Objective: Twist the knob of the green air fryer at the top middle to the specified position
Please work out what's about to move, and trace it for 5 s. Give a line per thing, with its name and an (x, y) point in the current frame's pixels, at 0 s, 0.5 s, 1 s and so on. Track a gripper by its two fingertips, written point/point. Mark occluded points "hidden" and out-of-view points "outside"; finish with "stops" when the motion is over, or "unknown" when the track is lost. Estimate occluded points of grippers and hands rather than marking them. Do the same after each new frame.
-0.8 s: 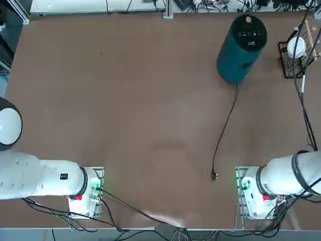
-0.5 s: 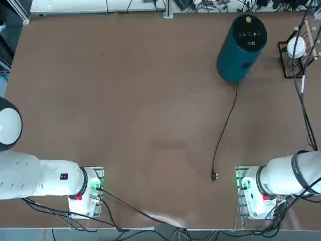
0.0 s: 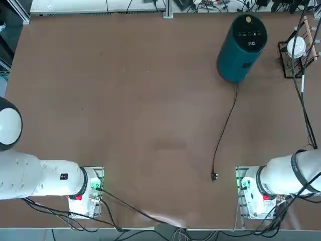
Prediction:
right gripper: (273, 11)/(291, 13) (270, 13)/(288, 14) (255, 14)/(271, 15) (246, 16)/(260, 18) (244, 17)/(257, 19) (243, 17)/(255, 19) (243, 17)/(254, 19) (243, 18)/(254, 19) (244, 18)/(253, 20) stops

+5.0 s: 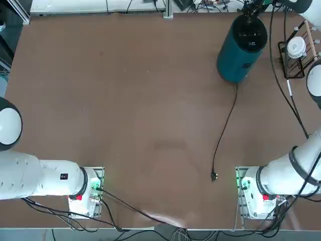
right gripper: (246, 19)/(251, 20) (247, 19)/(251, 21) (248, 18)/(250, 21) (250, 17)/(250, 20) (250, 15)/(251, 18) (251, 12)/(255, 15) (253, 9)/(258, 11) (254, 7)/(262, 8) outside outside outside

